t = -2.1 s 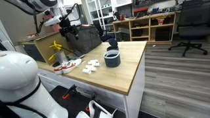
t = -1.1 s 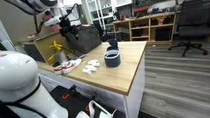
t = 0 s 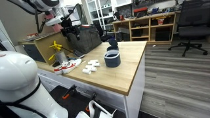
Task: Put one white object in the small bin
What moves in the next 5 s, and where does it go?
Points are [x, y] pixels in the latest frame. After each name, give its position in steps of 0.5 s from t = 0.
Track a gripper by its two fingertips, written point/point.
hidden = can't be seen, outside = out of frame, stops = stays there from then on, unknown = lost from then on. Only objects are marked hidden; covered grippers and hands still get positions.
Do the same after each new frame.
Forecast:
gripper: [79, 40]/[71, 41] [87, 42]/[79, 42] [91, 41]/[84, 40] [91, 42]/[84, 42] [91, 47]/[85, 45] [94, 53]/[91, 49] [97, 59]/[94, 55] [98, 59]/[96, 56] [99, 61]/[97, 57] [98, 63]/[97, 60] [98, 61]/[97, 60]

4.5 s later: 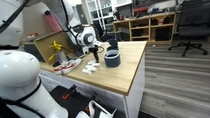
white cylinder: [94, 61] [93, 61] [93, 60] [96, 59] [99, 60] stops
gripper: [98, 63]/[97, 60] [98, 61]/[97, 60] [98, 60]/[97, 58] [101, 59]/[100, 57] [103, 57]/[101, 54] [97, 53]/[95, 49] [99, 59]/[97, 55] [101, 61]/[99, 57] [101, 61]/[99, 57] [102, 60]/[100, 56] [100, 60]/[99, 58]

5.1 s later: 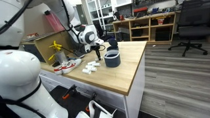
white cylinder: [99, 59] [97, 53] [96, 46] [100, 47] [104, 48] [109, 50] [111, 53] [111, 55] hidden hidden hidden
gripper: [100, 60]/[100, 58] [101, 58]/[101, 57] [97, 47]/[97, 46] [99, 42]/[99, 40] [105, 45]/[105, 43] [111, 52]/[110, 50] [113, 55]/[113, 53] [111, 55]/[111, 52] [104, 44]/[101, 41] [89, 44]/[86, 42] [82, 47]/[78, 45]

